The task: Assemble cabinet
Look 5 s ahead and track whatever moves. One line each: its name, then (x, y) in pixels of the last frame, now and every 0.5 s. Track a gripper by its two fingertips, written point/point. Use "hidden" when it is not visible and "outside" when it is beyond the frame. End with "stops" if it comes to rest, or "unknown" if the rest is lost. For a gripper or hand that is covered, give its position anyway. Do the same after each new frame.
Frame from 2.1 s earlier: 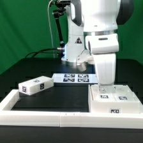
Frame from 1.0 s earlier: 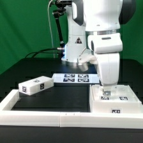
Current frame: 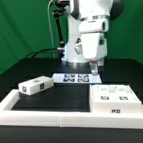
white cabinet body: (115, 100) (115, 100) (115, 100) (115, 100) (115, 100) (115, 100) (115, 100) (115, 100) (111, 99) (109, 98) (107, 93)
white cabinet door: (104, 93) (104, 93) (104, 93) (104, 93) (104, 93) (104, 93) (104, 93) (104, 93) (102, 92) (100, 90) (97, 86)
gripper: (96, 75)/(100, 72) (88, 73)/(107, 70) (91, 73)/(115, 71) (92, 77)/(116, 74) (94, 88)/(119, 85) (94, 90)/(118, 87) (93, 99)/(118, 95) (97, 100)/(117, 96) (101, 99)/(107, 98) (102, 97)/(102, 97) (100, 81)/(100, 81)

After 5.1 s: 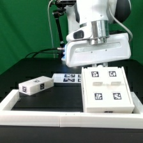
white cabinet body: (106, 91) (106, 90) (107, 88) (109, 87) (110, 90) stops
white cabinet door: (97, 86) (96, 86) (97, 85) (99, 85) (100, 92) (100, 95) stops
gripper: (100, 79)/(100, 79) (102, 76)/(102, 76) (104, 69)/(104, 69) (106, 66)/(106, 66) (107, 58)/(107, 58) (108, 58)/(109, 58) (88, 65)/(104, 62) (49, 64)/(72, 62) (51, 64)/(74, 63) (38, 66)/(56, 68) (38, 67)/(54, 70)

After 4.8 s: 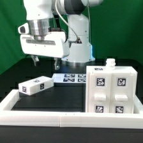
white rectangular cabinet top: (36, 85) (36, 85) (36, 85) (37, 85) (38, 85) (53, 74) (79, 55) (92, 49) (97, 49) (104, 49) (110, 52)
gripper: (38, 66)/(54, 69) (30, 72)/(48, 74) (27, 79)/(44, 82) (28, 84)/(46, 87) (33, 85)/(46, 87) (48, 74)/(62, 75) (72, 53)/(88, 53) (86, 50)/(104, 50) (90, 48)/(110, 48) (91, 49)/(112, 49) (100, 53)/(123, 53)

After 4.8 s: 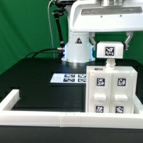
white cabinet body: (111, 90) (110, 90) (110, 90) (111, 90) (111, 90) (113, 90) (115, 89) stops
white cabinet door: (100, 95) (100, 95) (100, 95) (100, 95) (101, 95) (104, 94) (106, 94) stops
white rectangular cabinet top: (110, 50) (110, 56) (111, 59) (112, 59) (112, 59) (113, 59) (117, 59) (119, 58) (116, 58) stops
gripper: (99, 50)/(121, 50) (100, 56)/(122, 56) (100, 59)/(122, 59) (100, 59)/(122, 59) (100, 59)/(123, 59) (108, 59)/(128, 60) (112, 59)/(128, 60) (118, 59)/(123, 61) (120, 56)/(123, 57) (119, 47)/(124, 47) (110, 49)/(133, 45)

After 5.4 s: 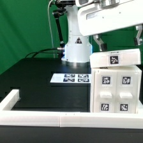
gripper: (106, 50)/(136, 45) (103, 51)/(133, 45) (105, 54)/(125, 48) (111, 56)/(121, 52) (112, 54)/(121, 51) (112, 55)/(117, 52) (107, 54)/(125, 51) (105, 55)/(126, 52) (101, 58)/(128, 54) (106, 58)/(124, 56) (105, 58)/(126, 56)

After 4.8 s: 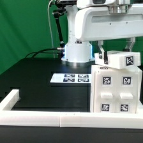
gripper: (106, 58)/(124, 56) (109, 56)/(131, 55) (109, 56)/(129, 56) (111, 56)/(122, 56) (115, 56)/(117, 56) (119, 55)/(113, 56) (122, 44)/(116, 44) (118, 46)/(127, 44) (113, 48)/(133, 44) (108, 49)/(140, 45) (107, 49)/(132, 47)

